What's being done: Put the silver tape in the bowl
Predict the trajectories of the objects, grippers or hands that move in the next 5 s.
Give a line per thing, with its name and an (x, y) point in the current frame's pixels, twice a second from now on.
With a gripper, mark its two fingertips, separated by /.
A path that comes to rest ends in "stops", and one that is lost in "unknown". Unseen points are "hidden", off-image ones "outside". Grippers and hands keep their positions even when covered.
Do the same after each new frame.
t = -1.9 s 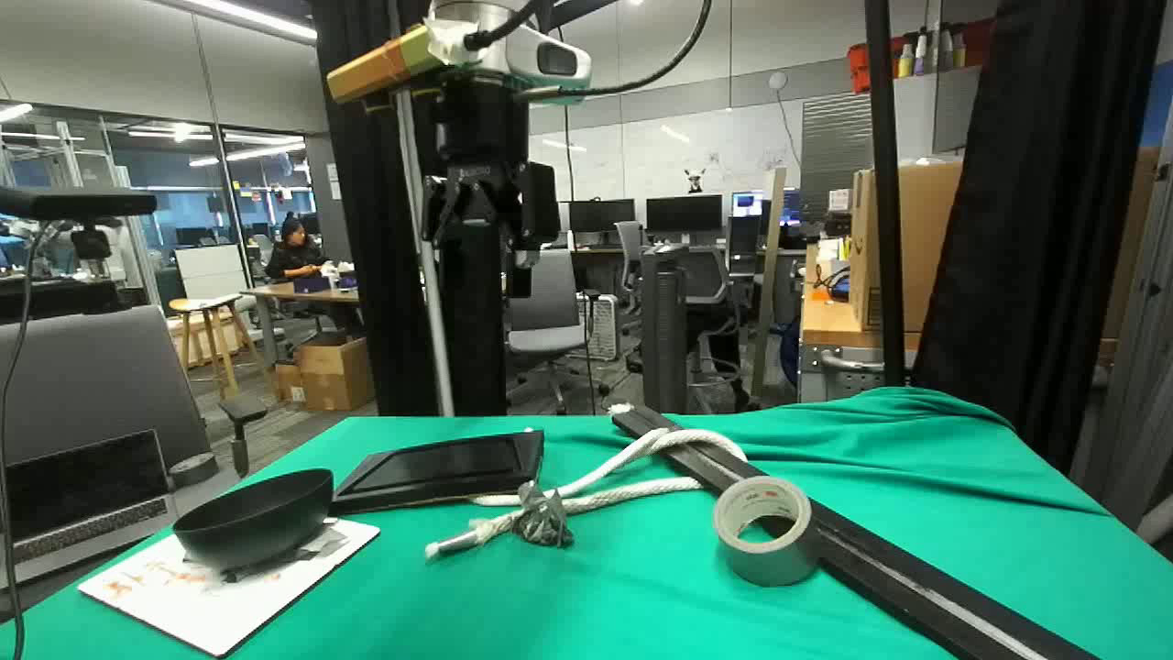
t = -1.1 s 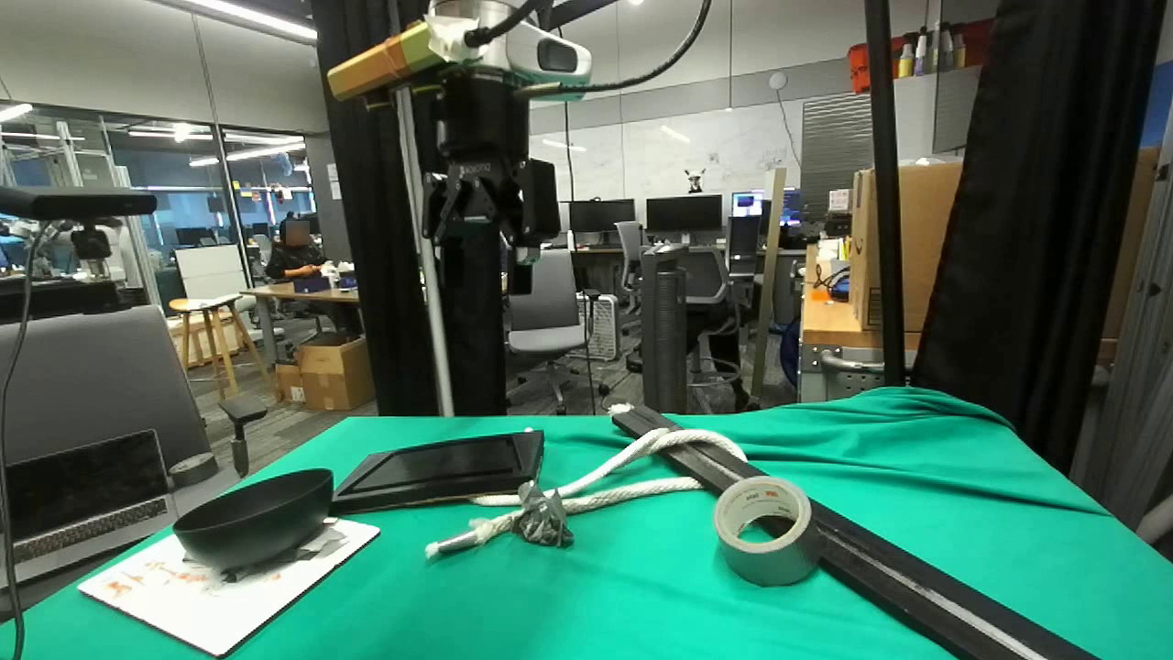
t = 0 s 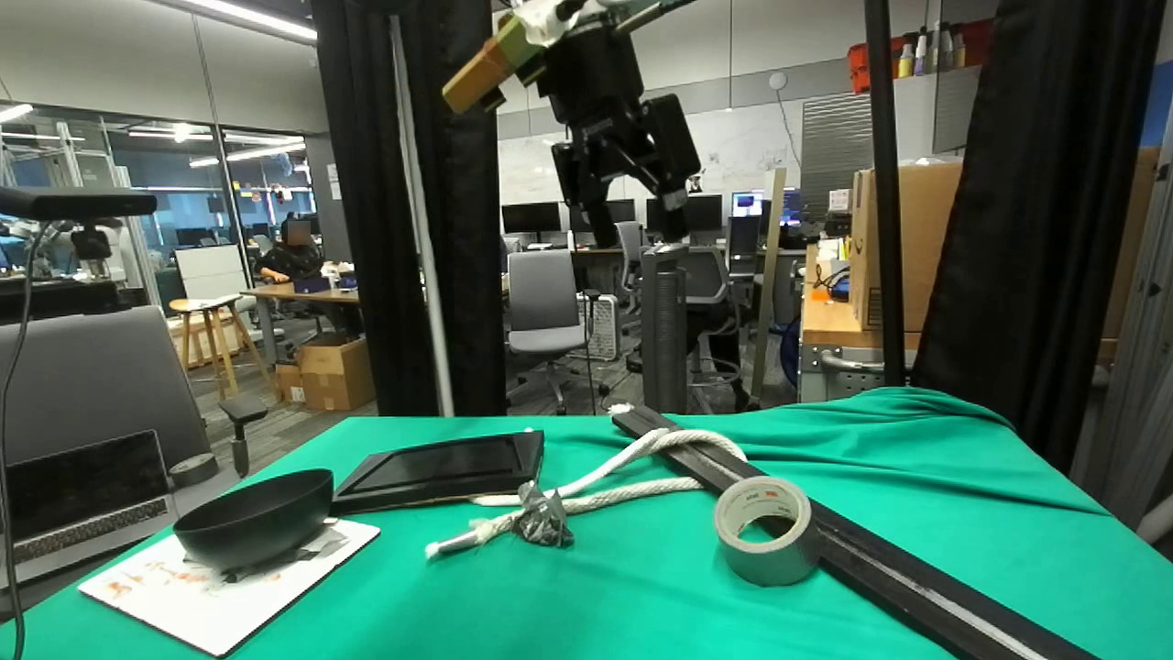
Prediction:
gripper: (678, 237)/(613, 246) (751, 308)/(678, 304) (760, 387)/(692, 366) (780, 450)/(723, 406) (802, 491)/(737, 440) (786, 514)/(711, 466) (815, 572)/(736, 516) (844, 557)/(767, 505) (862, 553)/(786, 503) (852, 556)/(780, 503) (841, 557)/(767, 506)

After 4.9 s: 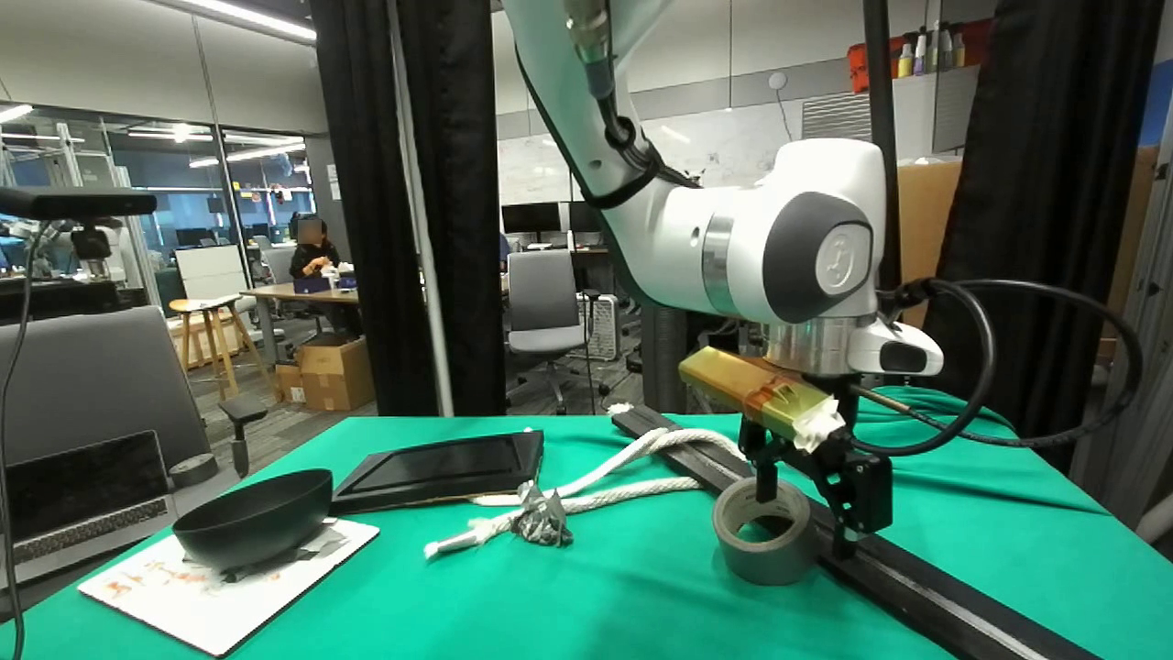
silver duct tape roll: (766, 532) (766, 532) (766, 532) (763, 528) (761, 525) (725, 507) (623, 462) (521, 417) (435, 402) (365, 399) (313, 392)
gripper: (842, 556)/(769, 505) (839, 569)/(763, 518) (836, 584)/(761, 532) (813, 579)/(778, 554) (800, 568)/(787, 559) (790, 527)/(777, 519) (730, 425)/(717, 420) (574, 408)/(563, 404) (465, 412)/(454, 410) (403, 407)/(393, 405) (335, 402)/(329, 398)

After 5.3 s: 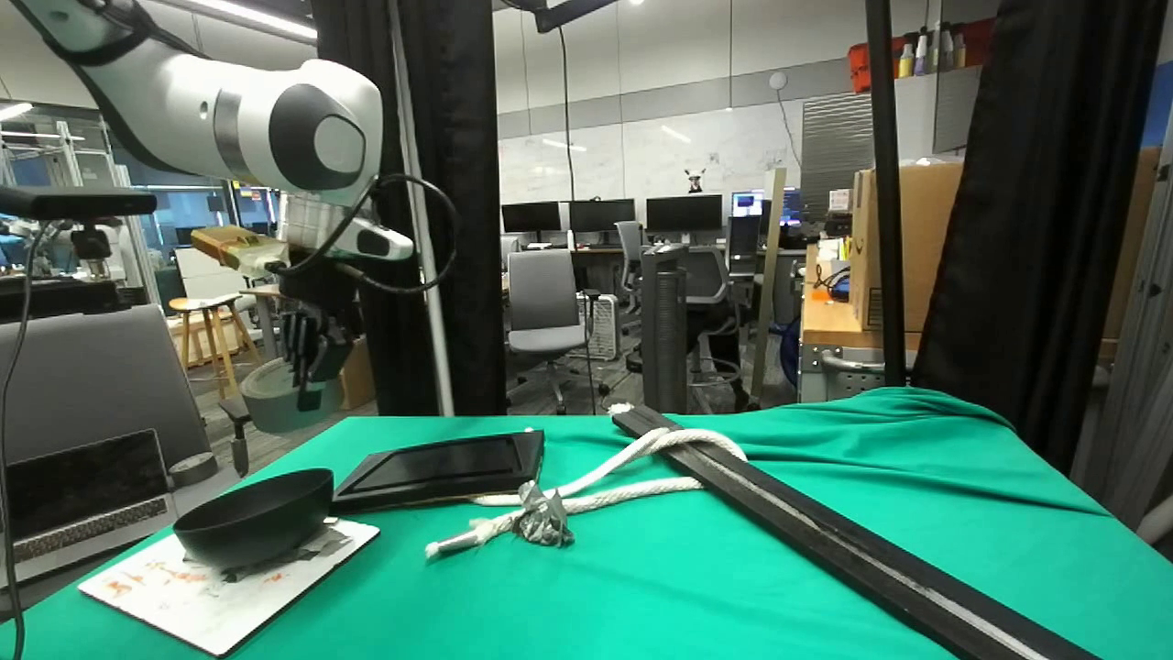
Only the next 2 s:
silver duct tape roll: (291, 394) (269, 404) (238, 409) (204, 414) (224, 485)
gripper: (312, 407)/(306, 403) (287, 418)/(282, 414) (256, 420)/(251, 416) (223, 426)/(218, 421) (225, 430)/(213, 421)

